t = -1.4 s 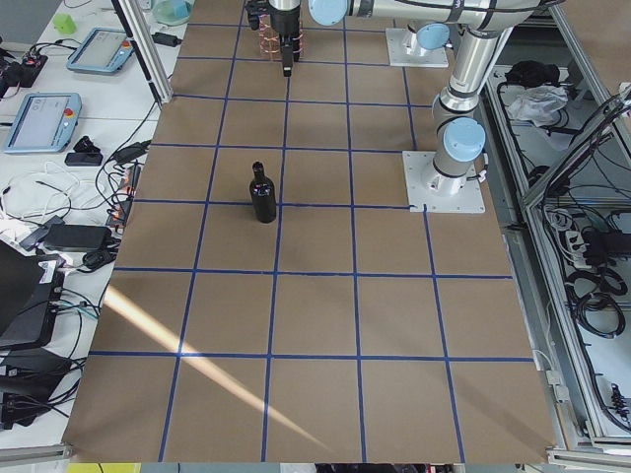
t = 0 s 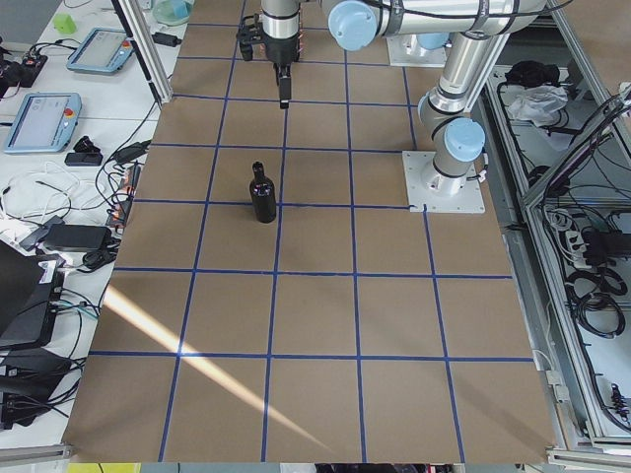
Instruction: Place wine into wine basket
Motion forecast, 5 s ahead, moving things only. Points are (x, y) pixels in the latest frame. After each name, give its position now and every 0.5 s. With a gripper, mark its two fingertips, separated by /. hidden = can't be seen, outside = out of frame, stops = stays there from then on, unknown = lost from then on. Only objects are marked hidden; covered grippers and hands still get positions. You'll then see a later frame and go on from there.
dark wine bottle: (262, 195) (262, 195) (262, 195) (262, 195) (262, 195) (262, 195) (264, 189) (286, 160) (306, 132) (324, 105) (337, 86)
robot's left gripper: (284, 109)/(280, 87) (274, 157)/(272, 133) (256, 180)/(255, 155) (260, 182)/(259, 158) (261, 183)/(262, 162) (262, 179)/(263, 170) (263, 173)/(264, 165) (286, 143)/(286, 135) (318, 94)/(316, 88) (337, 70)/(335, 64) (342, 65)/(340, 59)

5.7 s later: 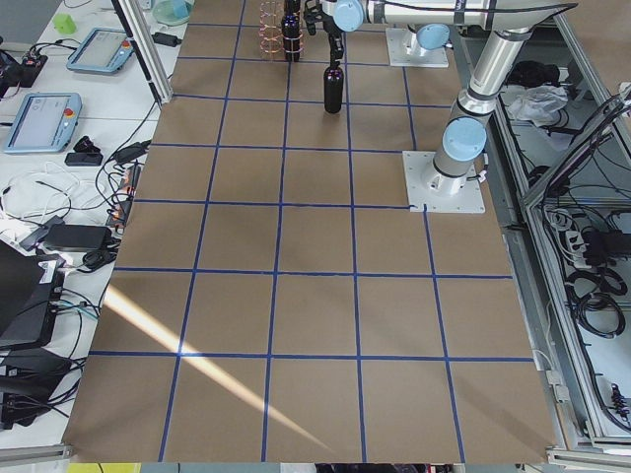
robot's left gripper: (337, 66)/(335, 59) (337, 67)/(335, 60) (335, 65)/(328, 48) (309, 65)/(302, 46) (287, 78)/(283, 57) (291, 81)/(289, 60) (302, 87)/(302, 66) (279, 97)/(278, 75) (276, 86)/(273, 67) (288, 84)/(286, 66) (289, 81)/(288, 59)
robot's right gripper: outside outside outside outside outside (326, 20)/(328, 5) (326, 48)/(327, 32) (331, 64)/(331, 47) (336, 68)/(335, 51) (337, 68)/(337, 57) (338, 69)/(337, 59)

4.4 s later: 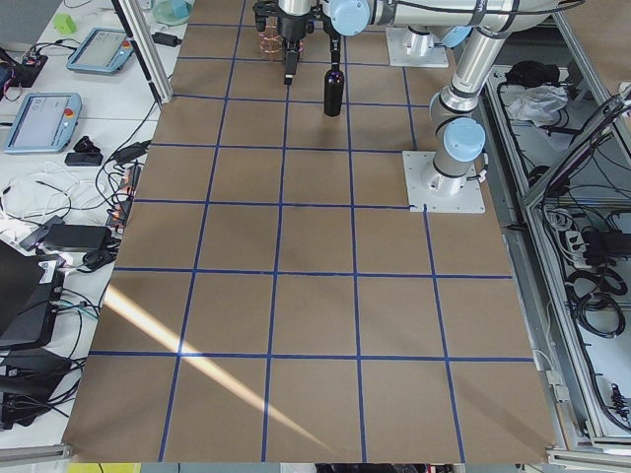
dark wine bottle: (333, 88) (331, 86) (330, 85) (327, 78) (321, 49) (322, 16) (318, 6) hidden hidden hidden hidden
robot's right gripper: (336, 68)/(336, 56) (338, 69)/(337, 59) (338, 68)/(337, 61) (332, 57)/(332, 52) (326, 24)/(326, 19) outside outside outside outside outside outside

